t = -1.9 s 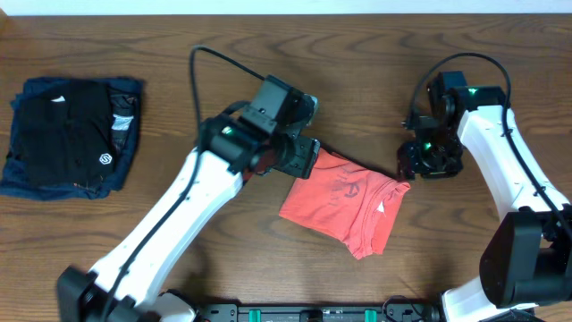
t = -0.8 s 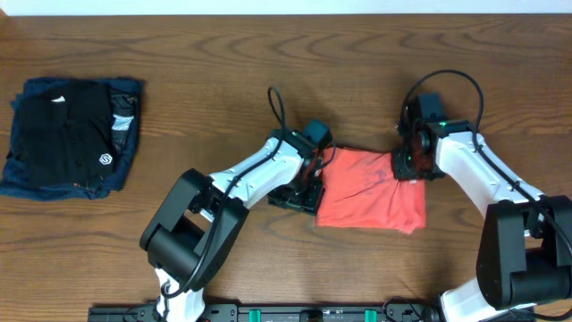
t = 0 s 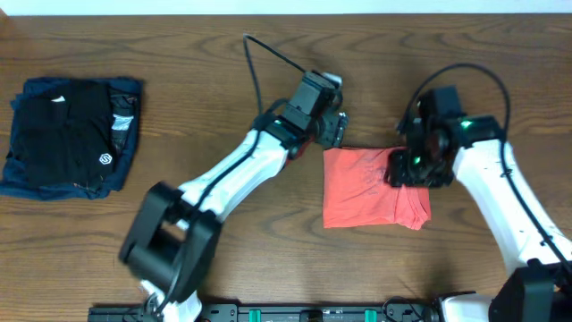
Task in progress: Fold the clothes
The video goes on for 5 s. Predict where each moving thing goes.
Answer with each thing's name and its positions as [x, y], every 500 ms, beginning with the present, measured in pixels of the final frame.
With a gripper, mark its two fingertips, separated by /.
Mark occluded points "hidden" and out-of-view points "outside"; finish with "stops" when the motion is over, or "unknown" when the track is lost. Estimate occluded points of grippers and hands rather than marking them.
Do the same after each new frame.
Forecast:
red t-shirt: [374, 188] [373, 189] [374, 166] [371, 167] [368, 168] [366, 169] [362, 175] [357, 180] [351, 176] [290, 140] [132, 83]
robot's left gripper: [313, 115]/[342, 126] [304, 160]/[322, 167] [307, 190]/[312, 192] [322, 139]/[345, 147] [335, 171]/[340, 174] [323, 195]/[324, 195] [291, 154]/[331, 159] [308, 136]/[343, 144] [342, 158]/[351, 161] [269, 102]/[271, 102] [79, 76]/[81, 75]
robot's right gripper: [384, 183]/[404, 183] [387, 197]/[405, 197] [400, 159]/[433, 156] [399, 177]/[420, 180] [380, 202]/[389, 204] [403, 200]/[415, 203] [418, 203]/[435, 208] stops

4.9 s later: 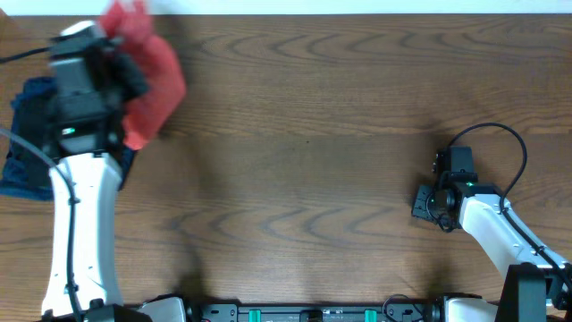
red t-shirt: [143, 76] [89, 113] [72, 120] [63, 120] stops
robot's left gripper: [108, 67]/[110, 66] [6, 126]/[34, 94] outside/[25, 86] [188, 109]/[229, 103] [181, 141]/[231, 147] [143, 198]/[202, 212] [146, 206]/[203, 221] [155, 230]/[208, 242] [156, 235]/[209, 246] stops
robot's right gripper: [418, 206]/[437, 212] [418, 207]/[437, 213] [407, 199]/[442, 209] [393, 158]/[429, 168] [429, 160]/[471, 171] [447, 195]/[498, 204] [434, 223]/[482, 234] [437, 188]/[489, 189] [419, 180]/[467, 177] stops

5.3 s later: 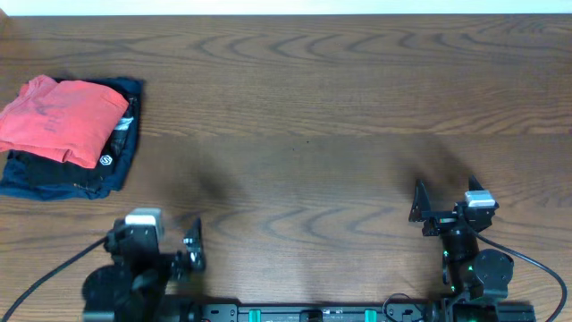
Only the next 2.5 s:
robot's left gripper: [145, 215]/[198, 217] [147, 180]/[196, 179] stops

